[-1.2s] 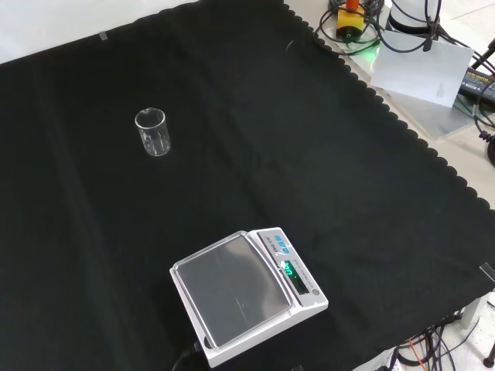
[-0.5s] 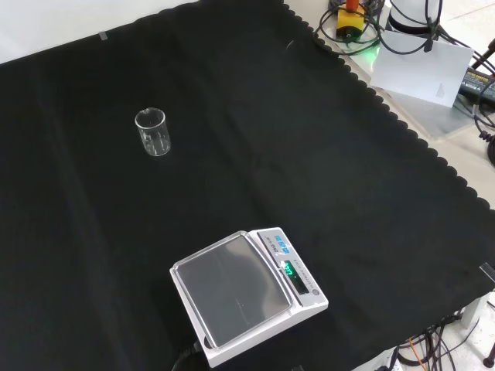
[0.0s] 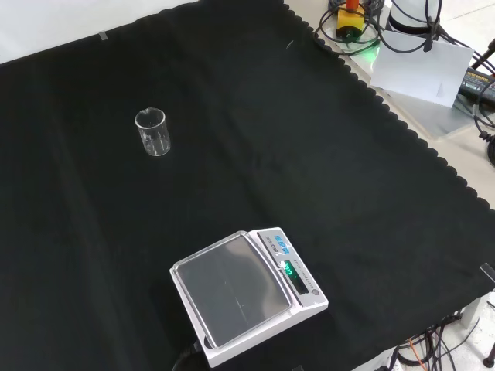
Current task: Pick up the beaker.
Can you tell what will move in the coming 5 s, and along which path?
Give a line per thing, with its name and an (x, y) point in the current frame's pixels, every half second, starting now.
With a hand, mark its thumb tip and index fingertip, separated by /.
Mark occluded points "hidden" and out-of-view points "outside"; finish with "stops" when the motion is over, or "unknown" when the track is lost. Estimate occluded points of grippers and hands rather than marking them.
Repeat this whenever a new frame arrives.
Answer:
five-fingered robot hand: outside outside outside (186, 98)/(115, 80) (181, 108)/(113, 92) (176, 117)/(111, 104) (172, 125)/(109, 114) (168, 132)/(105, 122) (168, 138)/(106, 129) (168, 144)/(109, 138) (163, 145)/(123, 134)

